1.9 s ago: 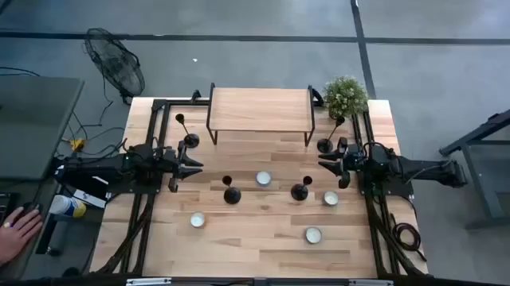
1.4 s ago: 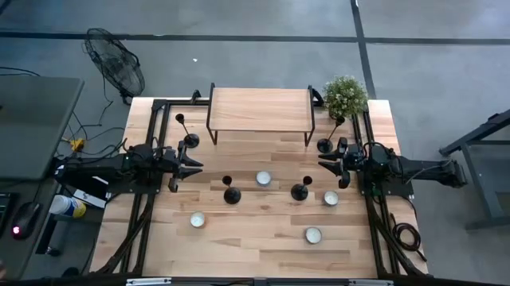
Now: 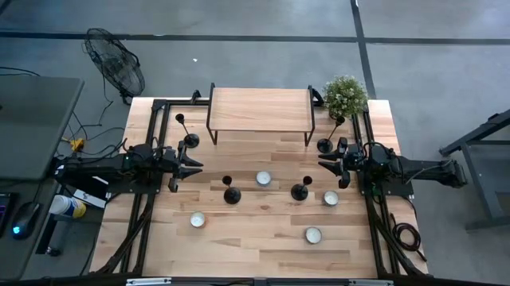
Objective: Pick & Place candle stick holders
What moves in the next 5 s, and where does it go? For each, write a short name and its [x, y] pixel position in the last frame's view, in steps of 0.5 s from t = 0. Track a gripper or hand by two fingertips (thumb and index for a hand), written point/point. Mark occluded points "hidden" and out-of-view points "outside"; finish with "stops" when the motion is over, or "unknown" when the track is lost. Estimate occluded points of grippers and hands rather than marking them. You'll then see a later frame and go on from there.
robot's right gripper: [318, 162]/[318, 157] [318, 162]/[318, 157] [318, 162]/[318, 157] [318, 161]/[318, 155] [318, 159]/[319, 153] [319, 153]/[321, 147] [325, 140]/[328, 135] [327, 143]/[330, 138] [333, 137]/[337, 133] [336, 131]/[342, 126] [331, 130]/[340, 122]

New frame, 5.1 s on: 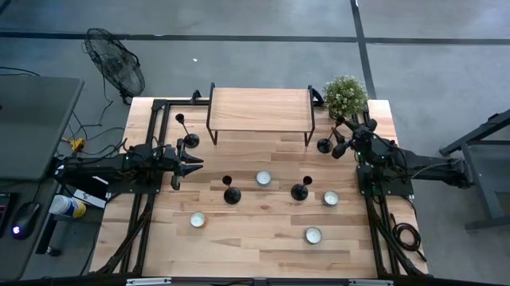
tall black candlestick holder: [330, 136] [330, 136] [331, 134] [332, 132] [331, 131] [334, 127] [339, 118] [338, 100] [322, 85] [303, 79] [300, 76]
robot's right gripper: [331, 127]/[341, 120] [331, 124]/[340, 117] [334, 121]/[341, 116] [335, 120]/[339, 117] [334, 119]/[339, 116] [338, 114]/[343, 111] [344, 104]/[349, 101] [341, 86]/[346, 82] [322, 69]/[327, 64] [302, 60]/[308, 56] [298, 57]/[304, 54]

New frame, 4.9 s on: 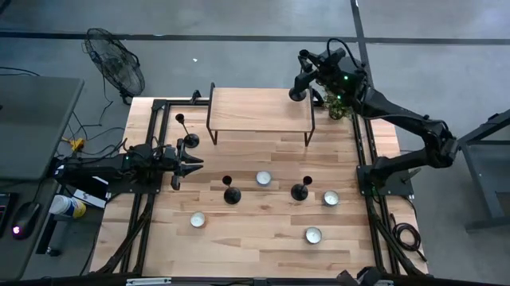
human hand: outside [335, 284]/[355, 279] [334, 284]/[356, 278] [331, 283]/[356, 276] [330, 281]/[358, 272] [329, 280]/[359, 269] [329, 280]/[360, 269] [329, 280]/[360, 268] [329, 281]/[359, 268] [328, 281]/[358, 269] outside
robot's right gripper: [299, 57]/[304, 54] [299, 56]/[304, 53] [299, 57]/[304, 54] [298, 58]/[303, 55] [298, 58]/[302, 55] [297, 59]/[302, 55] [296, 61]/[301, 57] [296, 64]/[302, 59] [297, 65]/[305, 59] [301, 70]/[311, 63] [305, 81]/[315, 74]

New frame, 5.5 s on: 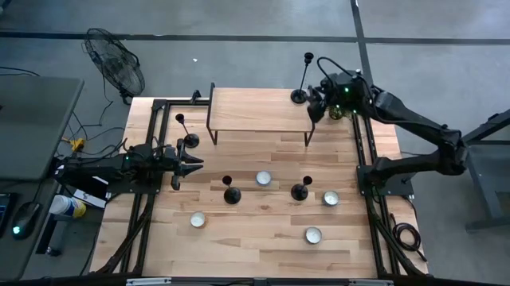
robot's left gripper: [204, 163]/[204, 168] [204, 163]/[204, 168] [204, 163]/[204, 168] [204, 163]/[204, 168] [204, 163]/[204, 168] [204, 163]/[204, 168] [204, 163]/[204, 167] [203, 159]/[202, 163] [207, 168]/[206, 172] [213, 170]/[212, 176] [219, 171]/[215, 183]
robot's right gripper: [305, 98]/[314, 90] [309, 124]/[314, 113] [313, 149]/[318, 139] [317, 166]/[319, 155] [328, 184]/[327, 172] [334, 190]/[333, 178] [332, 169]/[332, 157] [330, 140]/[334, 128] [326, 140]/[330, 128] stops

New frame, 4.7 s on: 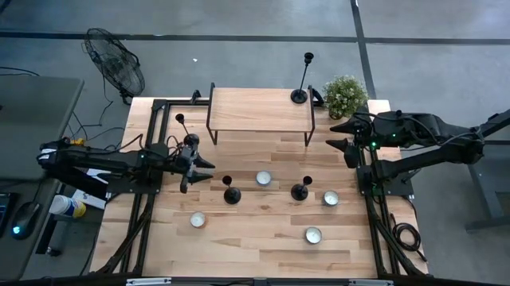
robot's left gripper: [216, 169]/[213, 178] [224, 171]/[220, 183] [229, 177]/[223, 188] [230, 175]/[225, 188] [233, 175]/[228, 188] [233, 174]/[229, 187] [237, 176]/[232, 189] [240, 180]/[234, 192] [239, 181]/[235, 191] [238, 183]/[236, 189] [239, 182]/[237, 187]

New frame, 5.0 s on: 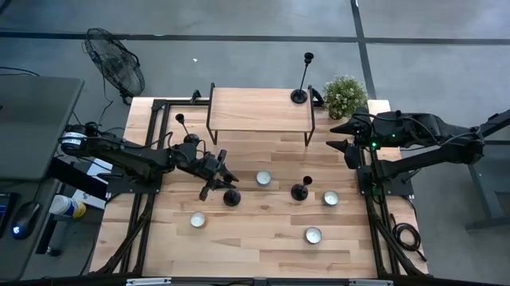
short black candlestick holder: [231, 191] [244, 182] [249, 157] [249, 152] [249, 152] [249, 152] [248, 153] [248, 151] [265, 131] [285, 108] [288, 101]
robot's left gripper: [239, 182]/[237, 187] [252, 169]/[250, 175] [256, 143]/[257, 149] [256, 137]/[257, 143] [256, 137]/[257, 143] [256, 137]/[257, 143] [256, 137]/[257, 143] [253, 133]/[254, 147] [231, 119]/[235, 135] [219, 114]/[224, 129] [216, 114]/[222, 128]
robot's right gripper: [326, 143]/[329, 132] [322, 140]/[326, 128] [287, 147]/[289, 133] [253, 154]/[256, 141] [242, 153]/[245, 142] [244, 146]/[245, 143] [244, 145]/[244, 145] [245, 142]/[245, 142] [263, 120]/[263, 120] [283, 97]/[283, 97] [284, 97]/[284, 97]

